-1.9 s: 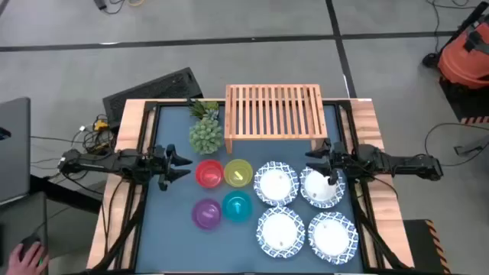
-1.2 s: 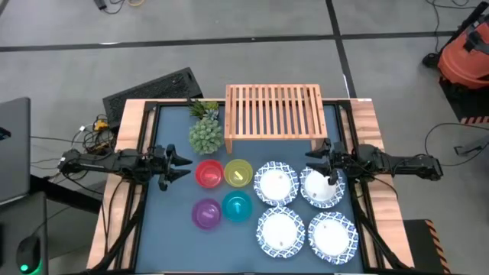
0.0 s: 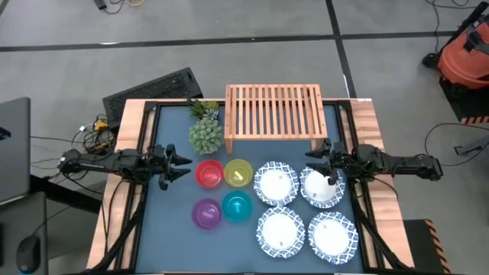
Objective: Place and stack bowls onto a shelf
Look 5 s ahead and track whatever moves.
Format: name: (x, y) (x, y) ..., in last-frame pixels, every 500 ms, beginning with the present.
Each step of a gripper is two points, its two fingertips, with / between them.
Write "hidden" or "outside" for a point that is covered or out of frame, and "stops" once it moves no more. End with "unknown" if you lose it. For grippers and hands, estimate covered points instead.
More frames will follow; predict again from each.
robot's left gripper: (191, 161)/(190, 169) (191, 158)/(190, 163) (190, 154)/(190, 156) stops
robot's right gripper: (306, 163)/(305, 154) (306, 162)/(305, 155) (307, 158)/(304, 158) (315, 152)/(309, 153) (340, 135)/(330, 134) (310, 184)/(314, 181) (308, 204)/(314, 198) (315, 200)/(322, 190) (307, 205)/(313, 194) (308, 201)/(314, 191) (315, 196)/(315, 196)

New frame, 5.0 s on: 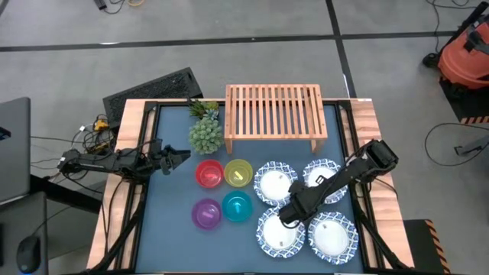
blue-patterned paper bowl: (325, 182) (325, 181) (325, 181) (325, 181) (323, 183) (306, 185) (293, 144) (286, 106) (291, 101) (297, 101) (298, 101)
robot's right gripper: (315, 196)/(315, 196) (315, 197)/(316, 196) (313, 201)/(322, 191) (317, 199)/(322, 193) (322, 197)/(322, 197) (310, 207)/(310, 207) (300, 161)/(300, 161) (291, 124)/(291, 123) (300, 118)/(300, 117) (304, 121)/(304, 121) (306, 119)/(306, 118)

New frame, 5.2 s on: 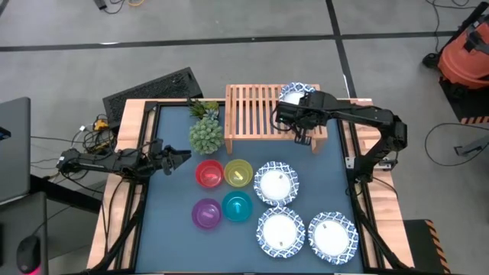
blue-patterned paper bowl: (333, 238) (333, 238) (333, 238) (333, 238) (333, 238) (333, 238) (333, 238) (333, 238) (333, 237) (325, 215) (299, 170)
robot's right gripper: (306, 120)/(306, 119) (303, 120)/(303, 120) (307, 118)/(307, 117) (306, 122)/(307, 115) (293, 135)/(298, 126) (305, 209)/(313, 202) (323, 262)/(327, 251) (321, 264)/(325, 253) (327, 255)/(327, 255) (334, 251)/(334, 251) (307, 189)/(307, 188)

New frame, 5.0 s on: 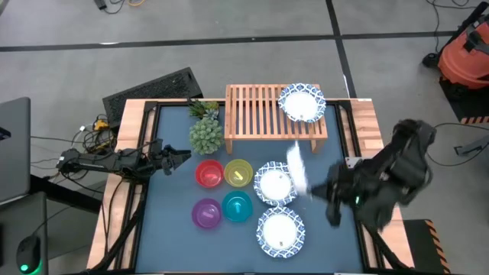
blue-patterned paper bowl: (299, 170) (308, 92) (297, 97) (301, 94) (303, 93) (303, 101) stops
robot's right gripper: (307, 189)/(307, 188) (303, 114)/(303, 114) (301, 119)/(301, 119) (305, 113)/(305, 113) (306, 113)/(306, 113) (306, 115)/(307, 110) (293, 126)/(296, 117) (277, 164)/(281, 155) (275, 185)/(278, 176) (286, 187)/(289, 179) (291, 185)/(298, 182)

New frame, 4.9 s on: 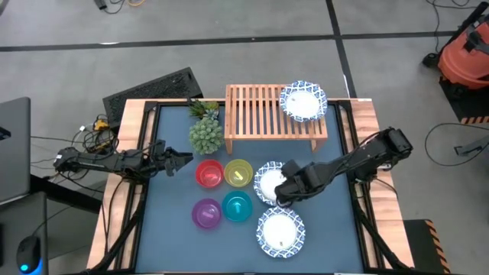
blue-patterned paper bowl: (276, 183) (276, 183) (276, 183) (276, 184) (277, 180) (298, 132) (310, 100) (307, 100) (305, 99) stops
robot's right gripper: (288, 184)/(295, 179) (292, 195)/(300, 193) (290, 192)/(297, 191) (293, 189)/(293, 189) (294, 183)/(294, 183) (314, 131)/(314, 131) (333, 102)/(333, 102) (322, 99)/(322, 99) (321, 102)/(322, 102) (317, 101)/(323, 103) (322, 109)/(330, 111)

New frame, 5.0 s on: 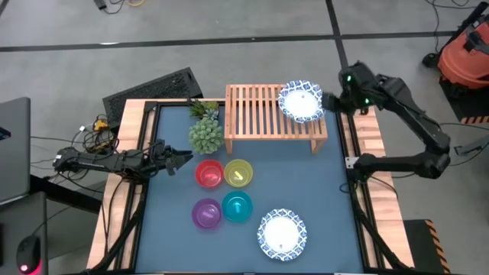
blue-patterned paper bowl: (282, 235) (282, 235) (282, 235) (282, 235) (281, 235) (280, 236) (269, 217) (281, 132) (291, 104) (299, 95) (303, 97)
robot's right gripper: (322, 109)/(330, 111) (310, 173)/(318, 170) (290, 208)/(297, 204) (292, 217)/(298, 211) (291, 224)/(297, 218) (294, 221)/(294, 221) (287, 211)/(287, 211) (301, 128)/(301, 128) (326, 94)/(326, 94) (323, 94)/(323, 94) (319, 94)/(324, 95)

